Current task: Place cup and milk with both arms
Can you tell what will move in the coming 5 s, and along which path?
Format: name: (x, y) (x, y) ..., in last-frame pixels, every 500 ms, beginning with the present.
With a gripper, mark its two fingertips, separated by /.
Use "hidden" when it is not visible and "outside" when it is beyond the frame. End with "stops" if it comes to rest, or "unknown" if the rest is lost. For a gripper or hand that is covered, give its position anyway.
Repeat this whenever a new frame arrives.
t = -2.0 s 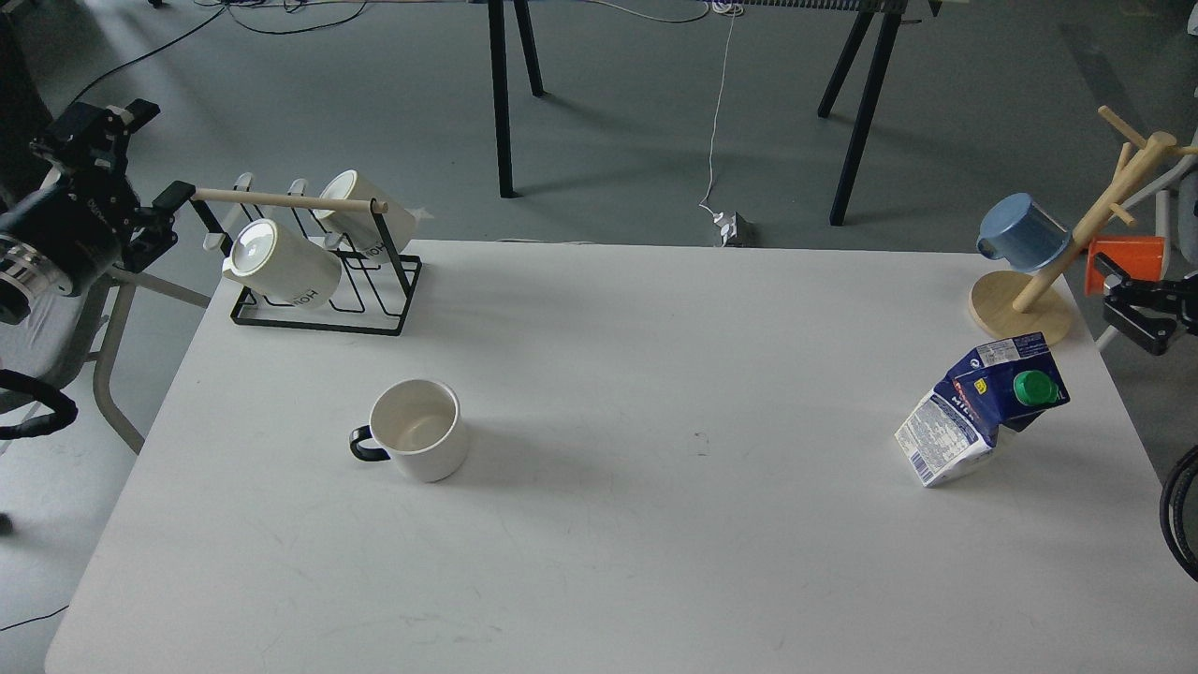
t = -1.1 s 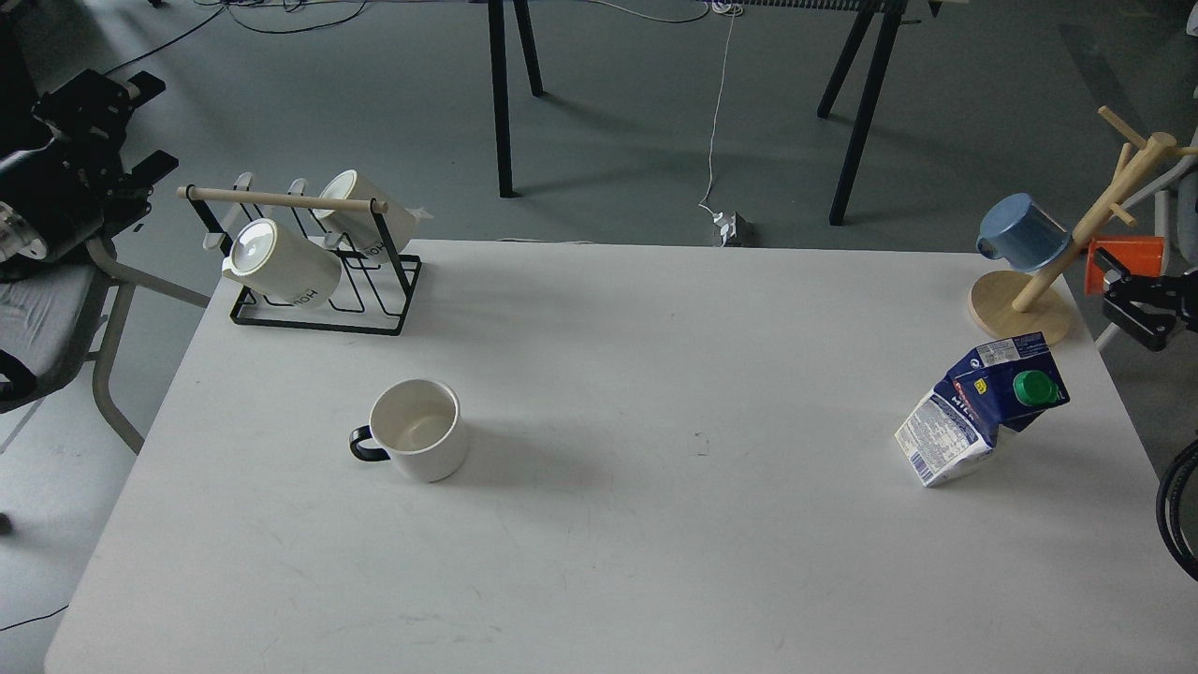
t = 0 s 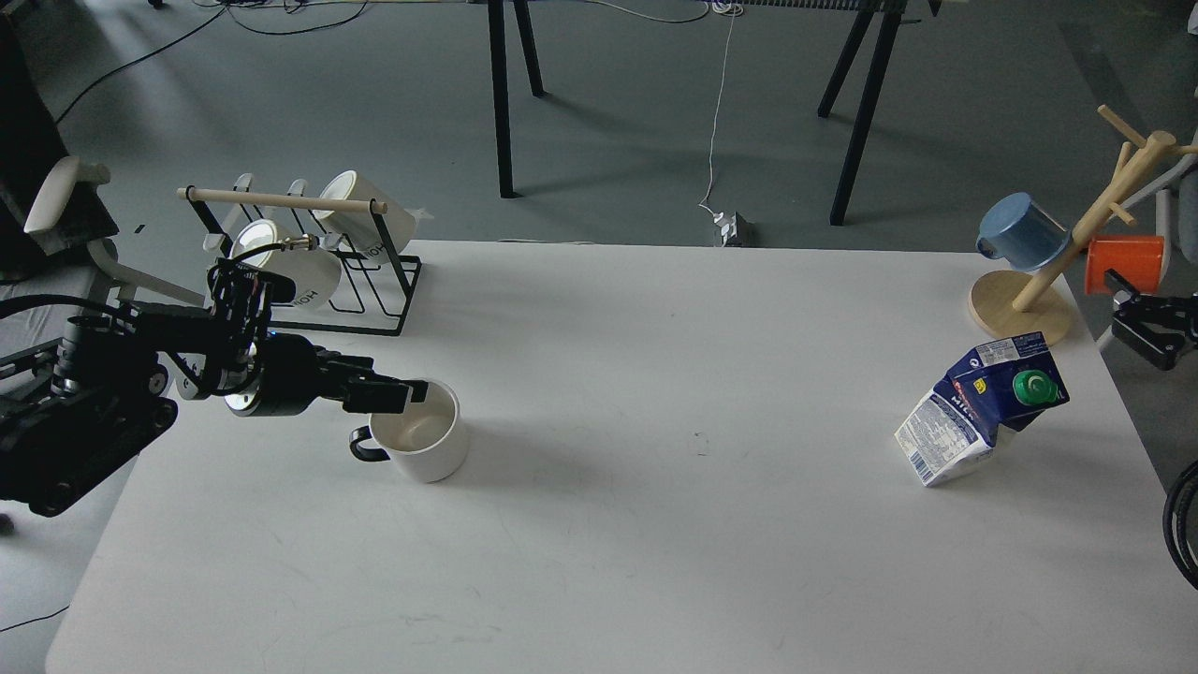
white mug with black handle: (416, 431) (416, 431) (416, 431) (432, 403) (547, 431) (629, 457) stops
robot's left gripper: (419, 393)/(368, 372) (413, 423)/(372, 406) (401, 405)/(401, 405) (399, 378)/(399, 378) (558, 359)/(558, 359) (607, 423)/(605, 422) (604, 425)/(588, 413) (562, 292)/(521, 298) (324, 64)/(325, 126) (332, 98)/(332, 158) (332, 115)/(332, 174)
robot's right gripper: outside/(1108, 284) outside/(1112, 288) outside/(1113, 296) outside/(1119, 298) outside/(1172, 314) outside/(1173, 319) outside/(1168, 325) outside/(1194, 351) (1187, 449)/(1107, 486) (1077, 480)/(1009, 518) (1059, 448)/(990, 484)

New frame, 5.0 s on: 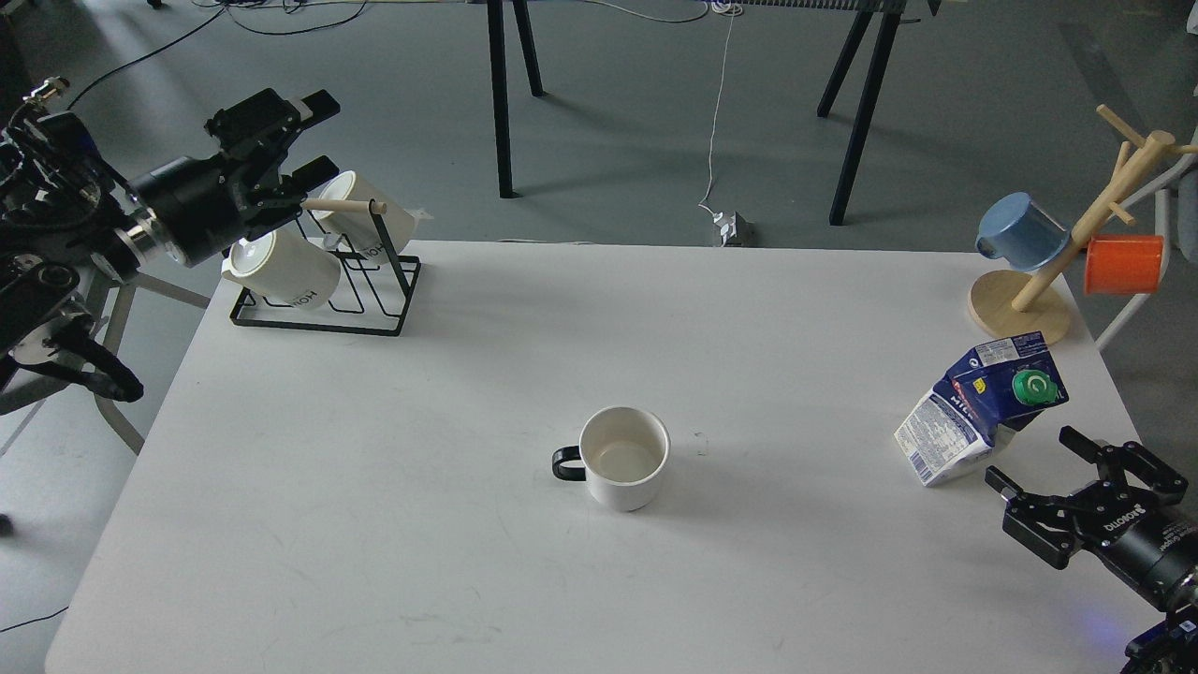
blue and white milk carton: (979, 408) (979, 408) (979, 408) (971, 404) (933, 391) (818, 368) (752, 398) (733, 416) (738, 432) stops
robot's left gripper: (332, 116)/(332, 175) (332, 136)/(331, 194) (326, 150)/(325, 208) (323, 156)/(321, 213) (316, 159)/(314, 217) (323, 163)/(320, 221) (322, 164)/(319, 221) (321, 165)/(318, 222) (317, 166)/(314, 223) (315, 165)/(312, 223) (326, 187)/(324, 244)
robot's right gripper: (1058, 447)/(990, 482) (1035, 418)/(967, 453) (1019, 384)/(952, 420) (987, 395)/(949, 416) (961, 386)/(929, 405) (826, 354)/(801, 383) (755, 394)/(735, 427) (739, 404)/(719, 441) (754, 404)/(718, 475) (820, 434)/(781, 504) (1078, 280)/(1000, 325)

